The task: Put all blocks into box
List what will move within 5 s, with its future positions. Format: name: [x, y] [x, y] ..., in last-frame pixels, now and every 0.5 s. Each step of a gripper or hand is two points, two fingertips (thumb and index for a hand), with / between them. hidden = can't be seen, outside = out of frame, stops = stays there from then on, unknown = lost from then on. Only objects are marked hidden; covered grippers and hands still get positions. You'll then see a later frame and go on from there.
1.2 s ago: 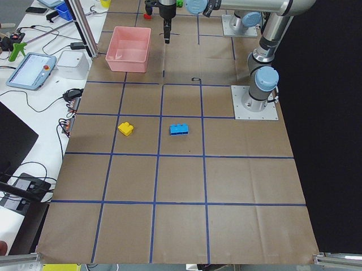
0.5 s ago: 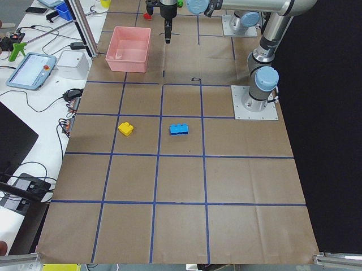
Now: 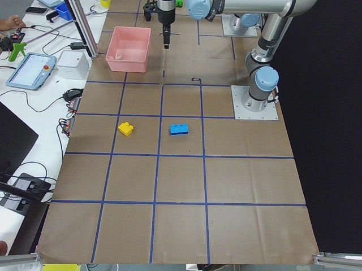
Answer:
blue block: [179, 129] [179, 129] [179, 129] [179, 129] [179, 129] [179, 129] [179, 129] [179, 129] [174, 123] [166, 113] [159, 103]
human hand: [20, 24]/[25, 27] [20, 24]/[24, 26] [20, 24]/[24, 26] [19, 24]/[23, 26] [7, 25]/[9, 24] [3, 26]/[5, 26] [2, 27]/[4, 30] [1, 28]/[2, 33] [1, 29]/[3, 34] [2, 30]/[4, 35] [2, 30]/[5, 36]
robot's left gripper: [167, 49]/[167, 37] [165, 80]/[164, 66] [169, 104]/[168, 88] [171, 115]/[170, 101] [176, 125]/[174, 111] [178, 132]/[176, 118] [177, 136]/[175, 122] [178, 136]/[176, 123] [177, 135]/[176, 126] [173, 133]/[172, 124] [158, 112]/[158, 102]
robot's right gripper: outside outside outside outside outside outside outside outside outside [177, 2]/outside [178, 5]/outside

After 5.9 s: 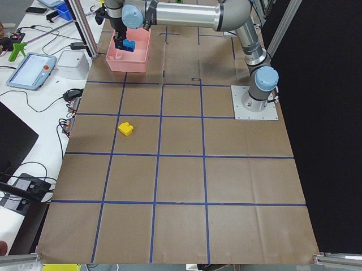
blue block: [126, 45] [127, 46] [128, 50] [129, 57] [130, 58] [130, 58] hidden hidden [130, 58] stops
green block: [179, 2] hidden hidden hidden hidden hidden hidden hidden [141, 54] stops
human hand: [2, 30]/[3, 36] outside outside [2, 24]/[3, 26] [2, 24]/[3, 26] [2, 24]/[3, 26] [1, 24]/[2, 26] outside outside outside outside
robot's left gripper: [123, 50]/[126, 43] [124, 46]/[127, 39] [125, 52]/[128, 46] [121, 46]/[125, 36] [117, 47]/[121, 36] [117, 78]/[123, 65] [114, 107]/[126, 94] [111, 122]/[124, 111] [112, 132]/[124, 121] [117, 133]/[129, 122] [124, 134]/[134, 123]
robot's right gripper: [180, 5]/[180, 1] outside outside outside [150, 3]/[148, 3] [139, 25]/[135, 24] [132, 35]/[128, 34] [134, 31]/[127, 29] [142, 5]/[138, 1] outside [152, 5]/outside

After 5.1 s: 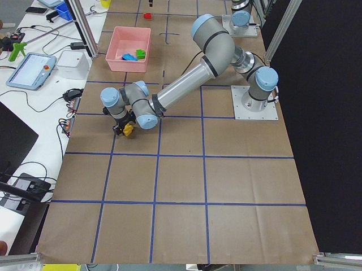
yellow block: [126, 129] [127, 128] [121, 107] [115, 85] [111, 65] [118, 58] [125, 51] [126, 52] stops
robot's left gripper: [124, 134]/[135, 123] [126, 133]/[133, 126] [119, 129]/[127, 122] [111, 104]/[119, 97] [112, 67]/[116, 60] [121, 50]/[123, 43] [127, 54]/[128, 46] [124, 47]/[125, 36] [133, 46]/[135, 34] [158, 45]/[160, 32] [165, 46]/[166, 34]
robot's right gripper: [152, 7]/[153, 0] [151, 17]/[152, 11] [150, 20]/[151, 14] [151, 20]/[151, 15] [150, 14]/[150, 11] [148, 4]/[148, 1] outside outside [128, 11]/[127, 9] [126, 30]/[125, 28] [131, 31]/[128, 26]

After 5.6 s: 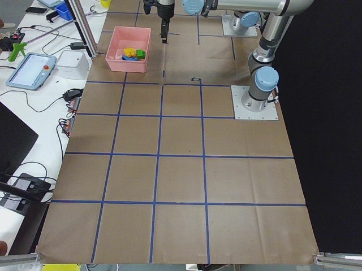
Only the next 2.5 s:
robot's right gripper: [147, 6]/outside outside outside outside stops

